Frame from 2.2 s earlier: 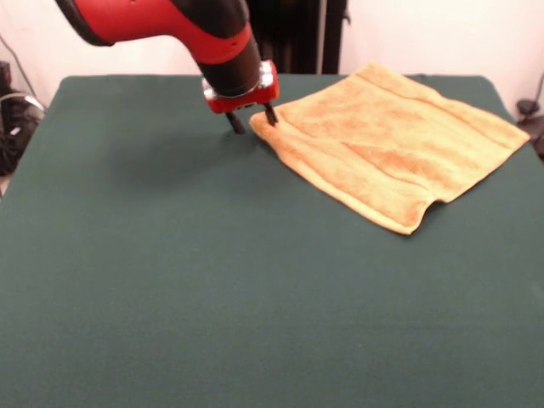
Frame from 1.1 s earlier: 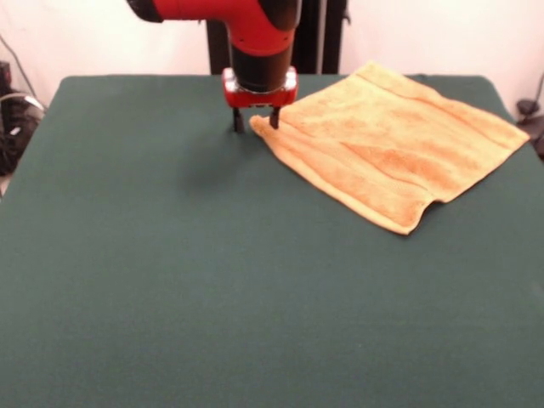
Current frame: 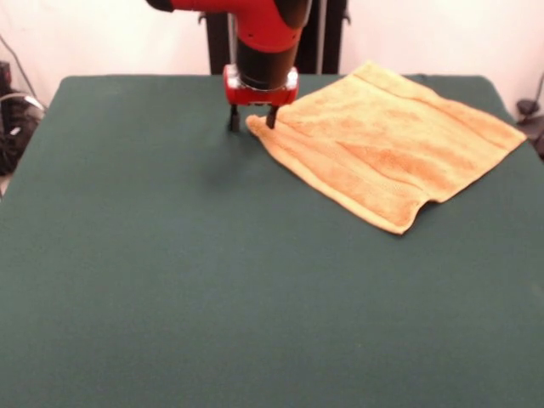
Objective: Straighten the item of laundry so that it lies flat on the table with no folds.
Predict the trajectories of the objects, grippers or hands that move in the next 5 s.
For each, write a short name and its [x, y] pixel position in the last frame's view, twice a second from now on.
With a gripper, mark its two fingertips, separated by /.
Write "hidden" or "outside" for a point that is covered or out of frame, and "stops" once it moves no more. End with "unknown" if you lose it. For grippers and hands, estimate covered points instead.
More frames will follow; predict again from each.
orange towel: [388, 143] [387, 143] [385, 143] [384, 143] [380, 142] [371, 141] [269, 133] [209, 127] [202, 127] stops
gripper: [270, 132]/[244, 132] [269, 132]/[243, 132] [267, 132]/[242, 131] [266, 132]/[241, 131] [263, 132]/[239, 130] [249, 131]/[224, 126] [155, 121]/[130, 112] [109, 112]/[83, 102] [101, 108]/[77, 99] [133, 92]/[112, 85] [154, 77]/[130, 73]

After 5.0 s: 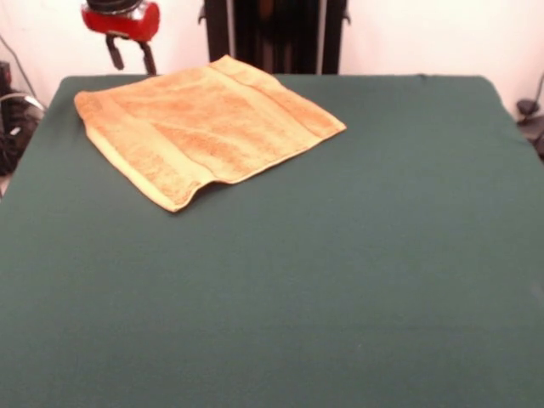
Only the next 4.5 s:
gripper: [154, 77]/[130, 73] [135, 50]/[110, 46] [91, 12]/[66, 5] outside outside outside outside outside outside unknown

